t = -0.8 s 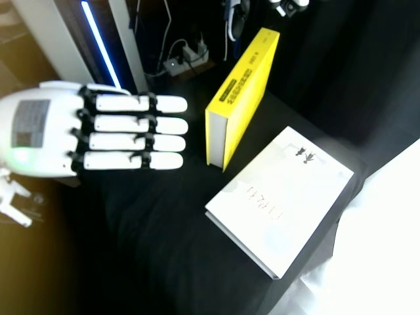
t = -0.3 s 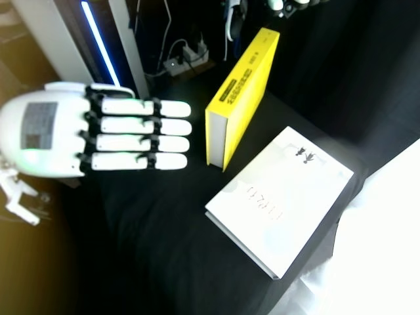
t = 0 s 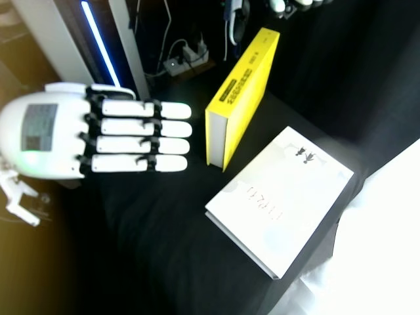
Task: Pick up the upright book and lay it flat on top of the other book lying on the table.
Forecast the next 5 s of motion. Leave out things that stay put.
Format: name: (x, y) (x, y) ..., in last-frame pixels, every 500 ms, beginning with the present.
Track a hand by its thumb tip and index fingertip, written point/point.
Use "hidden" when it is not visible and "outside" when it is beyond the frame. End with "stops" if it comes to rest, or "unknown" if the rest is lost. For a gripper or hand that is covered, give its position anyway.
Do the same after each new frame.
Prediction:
yellow book: (240, 100) (240, 100) (241, 92) (247, 86) (255, 88) (243, 107) (231, 97) (227, 115) (238, 134) (255, 147) (270, 161)
left robot hand: (135, 98)/(191, 112) (136, 101)/(192, 115) (137, 104)/(192, 119) (141, 102)/(196, 112) (156, 91)/(210, 85) (188, 78)/(238, 56) (200, 98)/(232, 98) (196, 111)/(223, 110) (211, 114)/(236, 108) (232, 123)/(257, 116) (253, 145)/(278, 142)
right robot hand: (235, 44)/(280, 11) (236, 59)/(289, 47) (238, 44)/(276, 50) (244, 31)/(276, 43) (253, 28)/(287, 35) (243, 41)/(274, 58) (233, 28)/(252, 43) (230, 39)/(262, 17) (230, 57)/(274, 17) (228, 64)/(271, 33) (224, 65)/(264, 42)

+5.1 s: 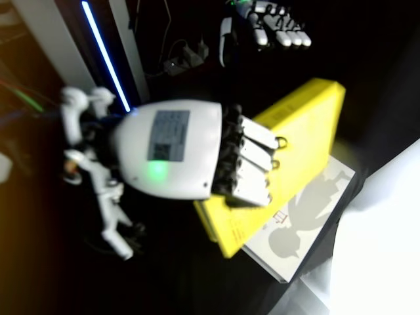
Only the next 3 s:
yellow book: (273, 164) (280, 164) (296, 172) (289, 172) (289, 178) (290, 183) (291, 189)
left robot hand: (257, 150)/(282, 147) (259, 144)/(283, 142) (282, 156)/(306, 155) (264, 161)/(294, 167) (224, 123)/(261, 123) (185, 84)/(227, 79) (146, 46)/(194, 35)
right robot hand: (223, 65)/(262, 44) (224, 66)/(264, 46) (228, 68)/(266, 47) (228, 66)/(266, 45) (233, 61)/(275, 34) (239, 55)/(283, 24) (244, 50)/(291, 13)

